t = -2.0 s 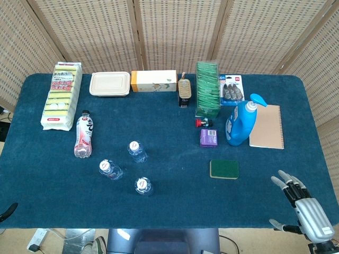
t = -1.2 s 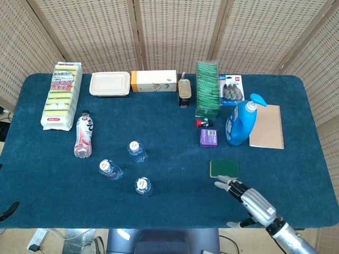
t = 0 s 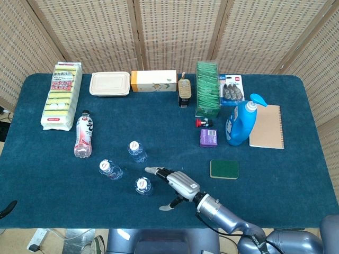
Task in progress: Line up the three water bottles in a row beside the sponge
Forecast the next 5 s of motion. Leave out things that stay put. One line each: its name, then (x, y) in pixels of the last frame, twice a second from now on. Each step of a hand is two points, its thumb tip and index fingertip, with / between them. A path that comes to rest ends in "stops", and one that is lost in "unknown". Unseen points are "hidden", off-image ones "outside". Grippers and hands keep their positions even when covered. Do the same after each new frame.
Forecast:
clear water bottle with white cap: (144, 186) (145, 194) (156, 184) (179, 170) (195, 165) (200, 164) (204, 163) stops
left robot hand: (16, 201)/(0, 164) (14, 201)/(0, 163) (16, 201)/(0, 164) (17, 202)/(1, 164) (19, 203)/(2, 165) (19, 204)/(2, 166) (18, 204)/(1, 166) (24, 199)/(9, 160) (42, 189)/(37, 148) (69, 169)/(76, 128) (114, 159)/(127, 123)
right robot hand: (159, 208)/(145, 169) (150, 203)/(141, 179) (160, 192)/(156, 175) (182, 178)/(181, 162) (197, 174)/(196, 156) (204, 174)/(201, 152) (220, 177)/(216, 145) (257, 193)/(259, 152) (272, 208)/(277, 166) stops

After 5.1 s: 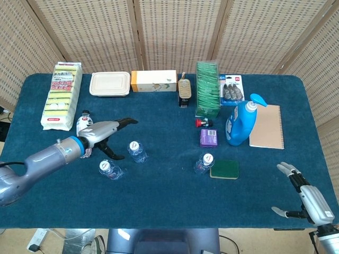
clear water bottle with white cap: (137, 152) (137, 152) (137, 152) (137, 152) (138, 152) (141, 152) (151, 153) (169, 160) (178, 162) (184, 162) (187, 162)
left robot hand: (124, 158)/(138, 122) (130, 162)/(142, 130) (136, 163)/(147, 130) (143, 163)/(151, 131) (139, 160)/(145, 135) (142, 157)/(146, 142) (150, 158)/(156, 145) (167, 169)/(175, 156) (177, 173)/(185, 159) (180, 173)/(192, 151) (183, 173)/(197, 145)

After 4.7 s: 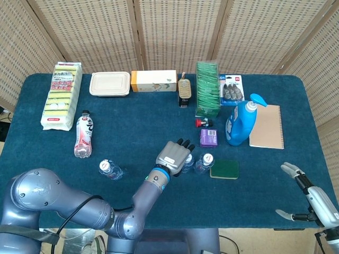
clear water bottle with white cap: (111, 169) (111, 169) (111, 169) (111, 169) (111, 169) (111, 169) (111, 169) (111, 170) (117, 170) (147, 163) (160, 160)
left robot hand: (181, 173)/(194, 147) (184, 173)/(198, 143) (156, 161)/(172, 123) (115, 152)/(126, 108) (70, 160)/(68, 116) (83, 186)/(82, 145) (102, 184)/(103, 146) (117, 182)/(119, 153) (123, 177)/(126, 164) (153, 172)/(156, 159) (165, 169)/(167, 156)
right robot hand: (276, 211)/(281, 166) (276, 210)/(281, 166) (273, 212)/(277, 168) (269, 215)/(271, 171) (264, 218)/(265, 174) (264, 219)/(265, 174) (267, 218)/(268, 173) (268, 218)/(268, 173) (267, 219)/(268, 174) (268, 217)/(269, 173) (270, 216)/(272, 171)

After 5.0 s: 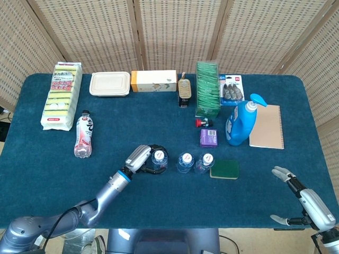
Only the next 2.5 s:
left robot hand: (165, 169)/(167, 156) (167, 170)/(169, 157) (168, 172)/(172, 156) (166, 174)/(174, 147) (159, 170)/(163, 136) (122, 163)/(124, 124)

